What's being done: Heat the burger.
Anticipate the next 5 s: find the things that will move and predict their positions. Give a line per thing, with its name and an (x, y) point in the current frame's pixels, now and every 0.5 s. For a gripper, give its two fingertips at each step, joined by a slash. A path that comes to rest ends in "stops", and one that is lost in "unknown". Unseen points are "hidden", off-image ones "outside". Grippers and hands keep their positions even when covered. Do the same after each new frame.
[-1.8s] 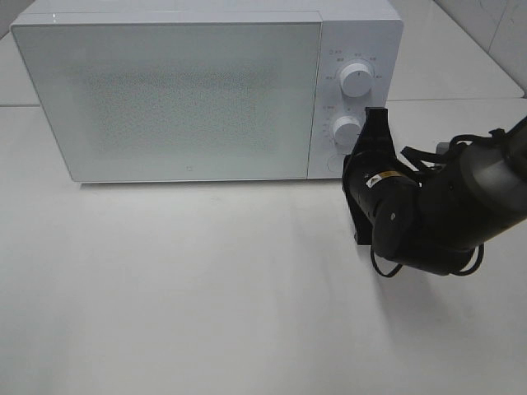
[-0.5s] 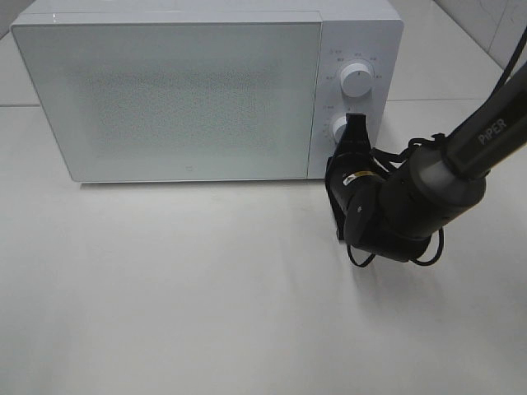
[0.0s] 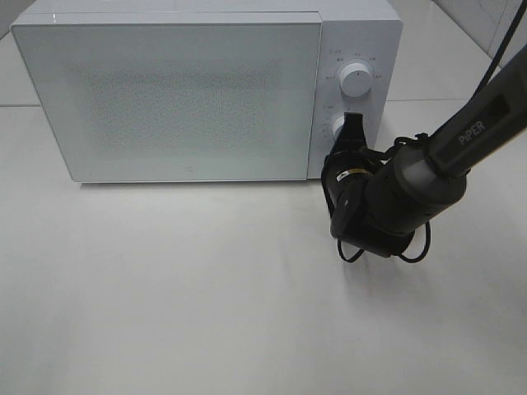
white microwave door: (176, 102) (145, 148) (114, 167) stops
right gripper: (338, 159)/(337, 166) (337, 158)/(336, 165) (337, 158)/(336, 165) (335, 159)/(335, 166) (333, 169)/(333, 178) (329, 169)/(329, 186) (338, 180)/(341, 200) (362, 199)/(369, 214) (381, 206)/(385, 216) (378, 194)/(382, 205) (363, 202)/(363, 214)

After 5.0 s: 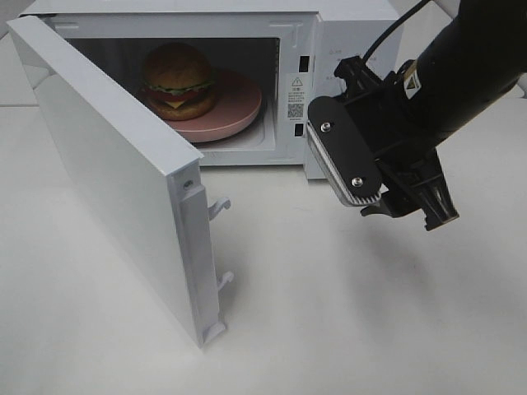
burger: (179, 82) (179, 82) (179, 82) (179, 82) (179, 82) (178, 82) (177, 81) (177, 81) (175, 85) (179, 83) (174, 96)
pink plate: (200, 105) (200, 105) (200, 105) (200, 105) (200, 105) (200, 105) (200, 105) (200, 104) (202, 104) (206, 96) (207, 107)
right gripper: (363, 202)/(363, 214) (303, 160)/(303, 180) (265, 137)/(268, 163) (235, 137)/(240, 163) (209, 136)/(217, 164) (199, 133)/(204, 162) (192, 130)/(196, 148) (192, 130)/(195, 142) (198, 130)/(200, 141) (206, 123)/(208, 135) (213, 134)/(215, 146)

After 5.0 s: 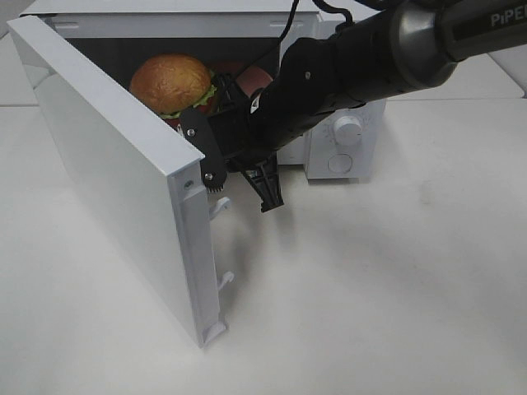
burger: (174, 96) (174, 100) (173, 93) (174, 89) (191, 97) (212, 107) (240, 118) (279, 128) (324, 138) (394, 147) (463, 157)
pink plate: (207, 107) (207, 114) (207, 111) (208, 110) (225, 120) (245, 132) (271, 146) (307, 162) (349, 178) (416, 192) (483, 206)
right gripper: (213, 134)/(215, 146) (214, 141)/(216, 153) (216, 142)/(218, 154) (220, 142)/(222, 155) (237, 157)/(239, 171) (258, 174)/(259, 191) (286, 195)/(287, 214) (324, 219)/(328, 240) (366, 240)/(371, 264) (424, 250)/(424, 275) (482, 260)/(476, 286)

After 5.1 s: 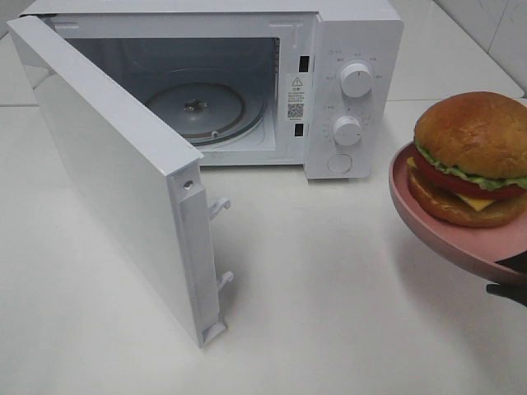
burger: (477, 159) (519, 164) hidden hidden hidden hidden hidden hidden hidden hidden hidden
pink plate: (497, 209) (522, 208) (525, 223) hidden hidden (525, 301) stops
right gripper: (494, 263)/(487, 288) (522, 253)/(520, 278) (525, 264)/(525, 286) (525, 267)/(525, 288) (525, 287)/(525, 305) (525, 312)/(525, 327) (525, 290)/(486, 306) (405, 217)/(430, 262) (424, 226)/(418, 270) (506, 221)/(478, 265) outside

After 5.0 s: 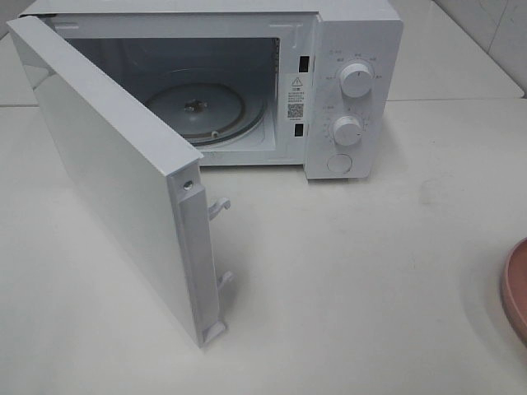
white microwave door: (113, 169) (113, 169) (113, 169) (113, 169) (113, 169) (113, 169) (113, 169) (113, 169) (113, 169) (123, 161) (148, 142)
left gripper: outside outside outside outside outside outside outside outside outside (27, 122)/(30, 129) (93, 107)/(98, 112)

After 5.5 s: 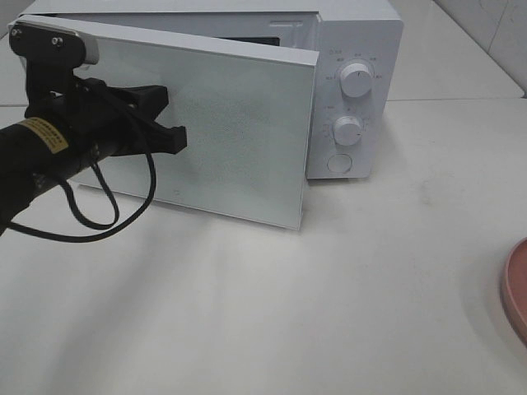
white microwave door: (173, 123) (176, 109) (176, 103) stops
left gripper: (160, 91)/(166, 96) (187, 70)/(193, 75) (223, 68)/(229, 73) (219, 94)/(226, 98) (189, 175)/(197, 179) (127, 234)/(135, 235) (35, 204)/(43, 202) outside outside outside outside

